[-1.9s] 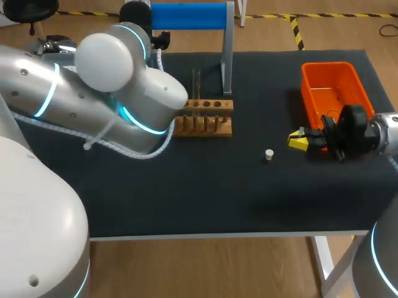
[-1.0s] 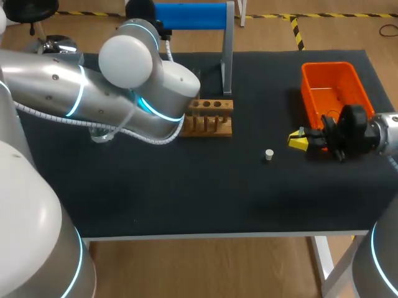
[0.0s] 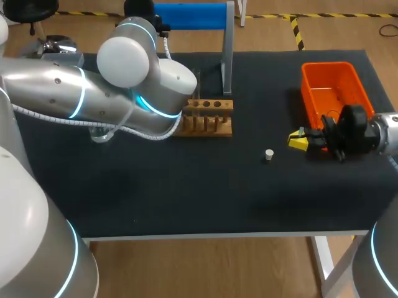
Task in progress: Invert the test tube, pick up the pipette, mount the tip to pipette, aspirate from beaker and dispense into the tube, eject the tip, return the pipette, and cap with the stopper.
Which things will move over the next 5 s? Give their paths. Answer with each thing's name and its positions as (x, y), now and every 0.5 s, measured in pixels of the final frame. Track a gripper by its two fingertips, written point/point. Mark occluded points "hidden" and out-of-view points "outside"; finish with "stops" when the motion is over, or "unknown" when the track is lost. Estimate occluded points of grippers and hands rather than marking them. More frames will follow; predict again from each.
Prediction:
robot's left gripper: (140, 17)/(154, 17) (141, 17)/(155, 17) (141, 17)/(155, 17) (141, 17)/(155, 17) (142, 17)/(155, 18) (145, 18)/(153, 18) (144, 14)/(152, 15) (143, 1)/(151, 2) (143, 2)/(151, 3) (136, 2)/(144, 4) (137, 7)/(145, 11)

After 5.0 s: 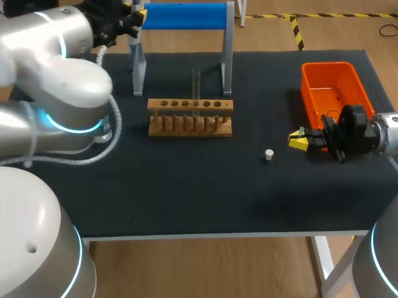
white and blue pipette: (135, 24) (133, 26) (141, 30) (160, 33) (180, 35) (200, 37) (212, 35) (215, 30) (215, 27) stops
robot's left gripper: (137, 7)/(145, 11) (133, 8)/(139, 13) (149, 11)/(153, 16) (169, 19)/(171, 24) (193, 20)/(194, 27) (210, 19)/(212, 26) (223, 16)/(224, 23) (225, 10)/(227, 17) (225, 5)/(226, 12) stops

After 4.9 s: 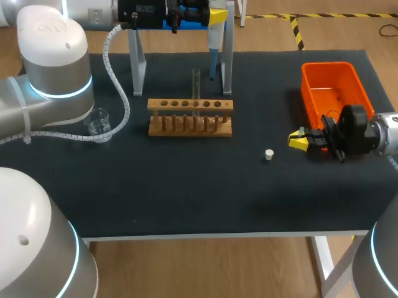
translucent blue pipette tip: (300, 137) (300, 137) (300, 137) (300, 137) (282, 130) (254, 125) (252, 128) (250, 130) (248, 129) (242, 122) (234, 115)
robot's right gripper: (287, 142)/(287, 140) (287, 142)/(287, 140) (287, 142)/(287, 140) (287, 142)/(287, 140) (270, 135)/(270, 134) (243, 131)/(242, 130) (240, 133)/(239, 131) (239, 136)/(238, 134) (237, 135)/(237, 133) (231, 126)/(231, 125) (222, 119)/(222, 117)

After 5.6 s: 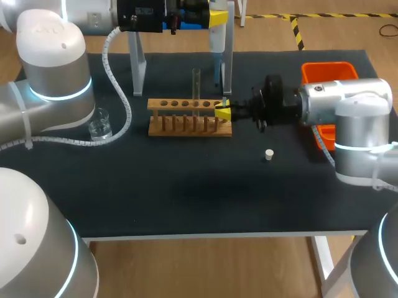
translucent blue pipette tip: (224, 106) (219, 104) (217, 102) (216, 101) (216, 98) (216, 97) (216, 95) stops
robot's right gripper: (212, 112)/(212, 111) (208, 109)/(207, 108) (206, 108)/(206, 107) (205, 106)/(205, 105) (204, 104)/(204, 102) (205, 102)/(205, 101) (205, 101)/(205, 100) stops

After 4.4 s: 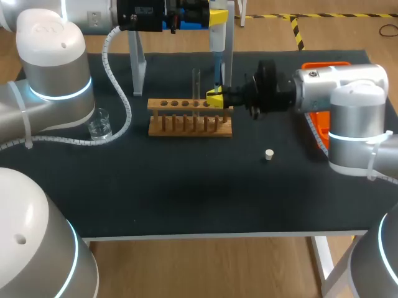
robot's right gripper: (204, 99)/(204, 97) (206, 99)/(206, 98) (206, 99)/(206, 97) (208, 99)/(207, 97) (206, 98)/(205, 96) (205, 97)/(205, 95) (204, 96)/(204, 95) (204, 92)/(204, 90) (204, 88)/(204, 86) (207, 101)/(206, 89) (227, 130)/(224, 105)

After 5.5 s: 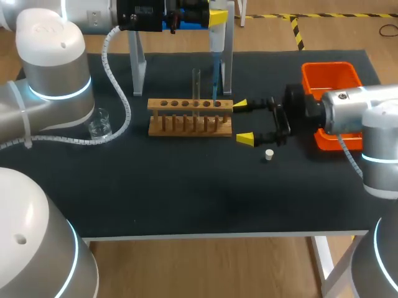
white and blue pipette: (217, 30) (212, 29) (198, 29) (153, 31) (112, 34) (92, 37) (80, 38) (76, 39) stops
translucent blue pipette tip: (215, 92) (211, 91) (198, 91) (158, 92) (124, 94) (106, 96) (95, 96) (92, 97) stops
robot's left gripper: (226, 7)/(228, 13) (226, 7)/(228, 13) (206, 6)/(208, 11) (156, 9)/(159, 15) (114, 14)/(116, 19) (94, 19)/(97, 24) (82, 21)/(85, 26) (78, 21)/(81, 26) stops
robot's right gripper: (234, 137)/(230, 111) (234, 137)/(230, 111) (234, 137)/(230, 111) (234, 137)/(230, 111) (234, 137)/(230, 111) (234, 137)/(230, 111) (234, 137)/(230, 111) (234, 137)/(230, 111) (234, 137)/(230, 111) (234, 137)/(230, 111) (202, 142)/(200, 116)

